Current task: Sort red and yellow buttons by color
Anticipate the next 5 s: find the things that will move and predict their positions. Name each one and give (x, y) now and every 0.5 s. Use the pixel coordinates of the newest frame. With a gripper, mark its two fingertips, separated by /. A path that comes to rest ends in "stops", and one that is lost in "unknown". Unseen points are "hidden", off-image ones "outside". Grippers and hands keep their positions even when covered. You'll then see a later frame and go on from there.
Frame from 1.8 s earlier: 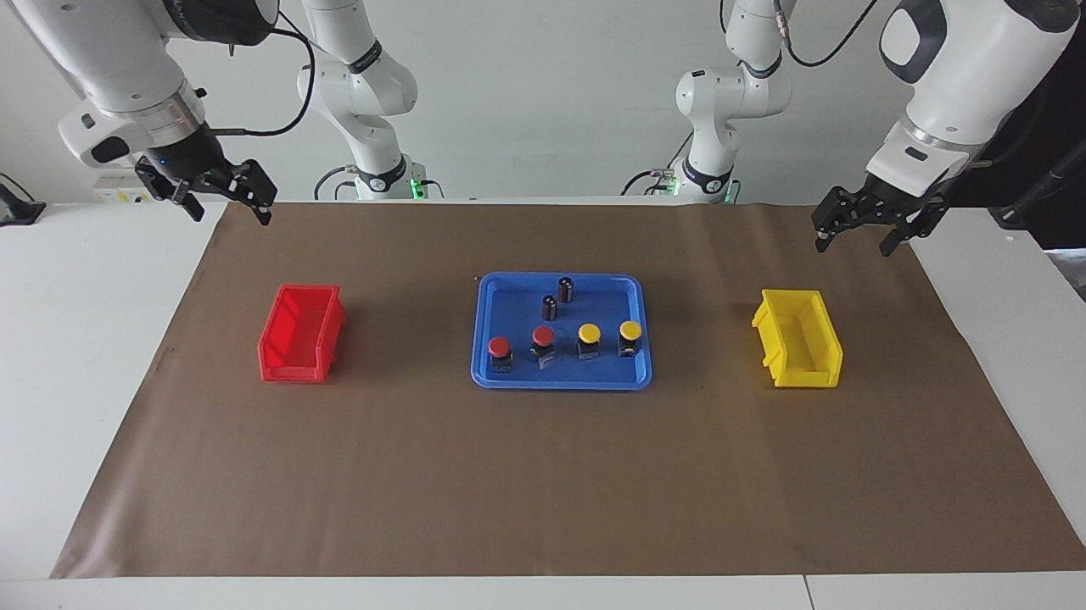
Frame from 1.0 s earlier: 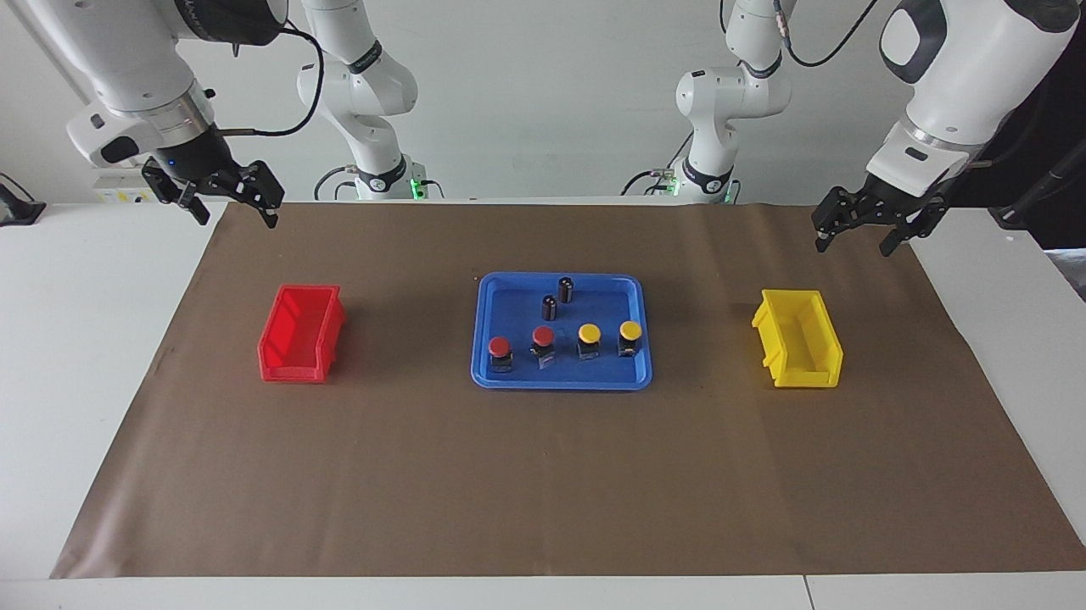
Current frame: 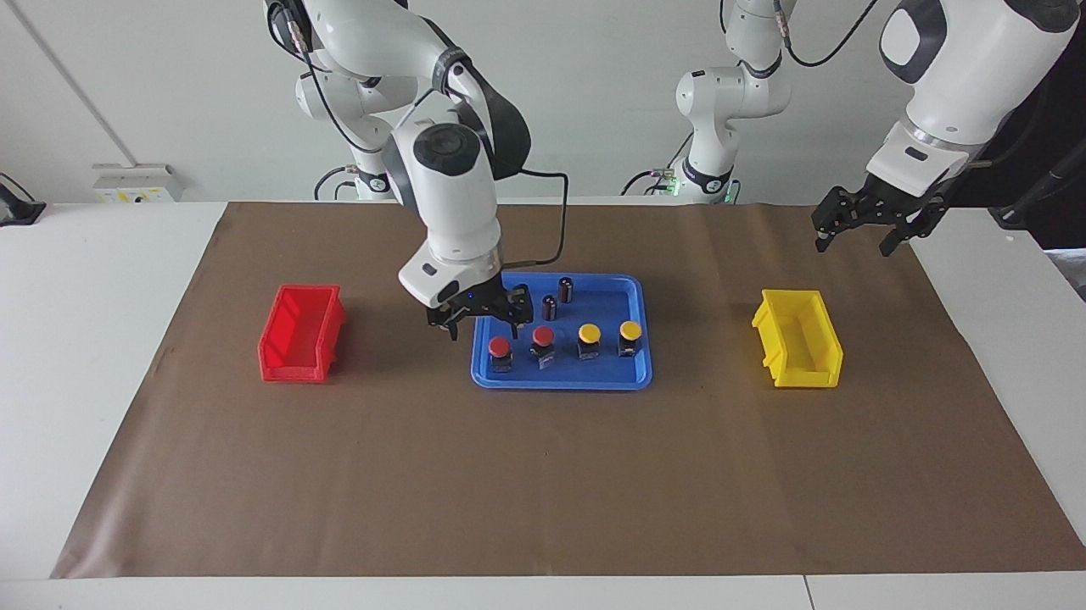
red button: (501, 352) (501, 352) (501, 352) (500, 352) (490, 349) (345, 324) (276, 313) (300, 318) stops
yellow button: (630, 337) (630, 337) (630, 337) (630, 337) (630, 337) (630, 337) (630, 337) (630, 337) (647, 328) (738, 312) (808, 311)
robot's left gripper: (824, 247)/(884, 250) (822, 247)/(882, 251) (833, 250)/(892, 251) (831, 250)/(890, 251) (810, 270)/(867, 269) (674, 317)/(716, 312) (617, 331)/(654, 326) (618, 334)/(645, 330) (626, 330)/(646, 326) (743, 300)/(766, 298) (819, 304)/(841, 302)
robot's right gripper: (452, 334)/(508, 333) (476, 364)/(519, 363) (478, 359)/(513, 358) (479, 356)/(511, 355) (486, 353)/(507, 352) (283, 310)/(309, 305) (267, 321)/(290, 316) (286, 320)/(307, 315) (287, 323)/(313, 318) (260, 305)/(318, 295) (483, 310)/(537, 307)

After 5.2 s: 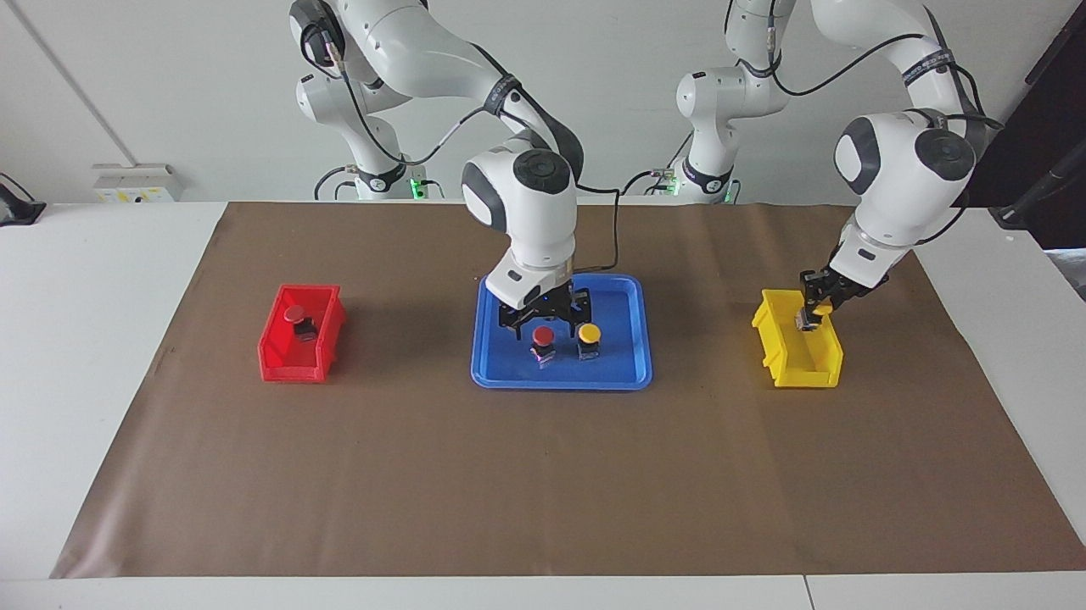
red button: (543, 344) (543, 344) (543, 344) (454, 338) (362, 331) (282, 327) (294, 337) stops
yellow button: (589, 341) (589, 341) (589, 341) (589, 341) (589, 341) (589, 341) (589, 341) (589, 341) (589, 341) (609, 339) (730, 333)
robot's left gripper: (812, 308)/(833, 306) (790, 312)/(810, 311) (787, 313)/(814, 310) (826, 270)/(882, 269) (819, 235)/(881, 236) (627, 306)/(677, 304) (581, 330)/(628, 324) (576, 342)/(618, 336) (577, 341)/(605, 337) (582, 340)/(601, 337) (680, 313)/(703, 309)
robot's right gripper: (519, 336)/(568, 334) (523, 349)/(560, 347) (524, 346)/(557, 344) (533, 342)/(553, 341) (369, 321)/(393, 318) (273, 327)/(295, 321) (280, 338)/(301, 331) (288, 343)/(309, 337) (278, 343)/(316, 332) (216, 286)/(275, 272) (182, 220)/(246, 216)

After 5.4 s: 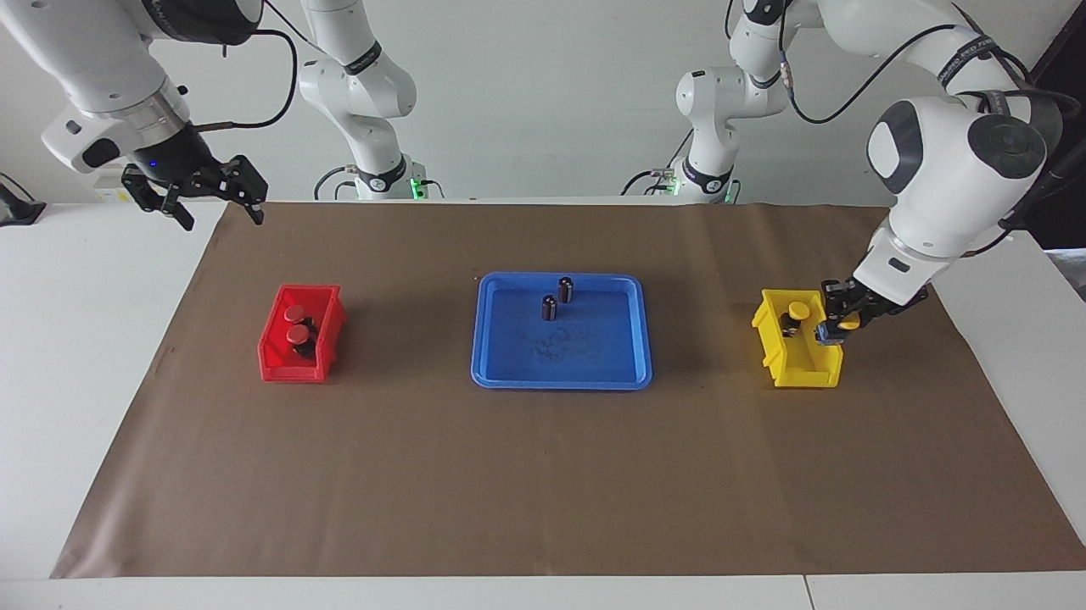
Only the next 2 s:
yellow button: (837, 327) (823, 337) (810, 347) stops
robot's left gripper: (835, 323)/(860, 323) (829, 337)/(852, 338) (808, 343)/(830, 344) (801, 348)/(826, 348) (825, 320)/(877, 321)

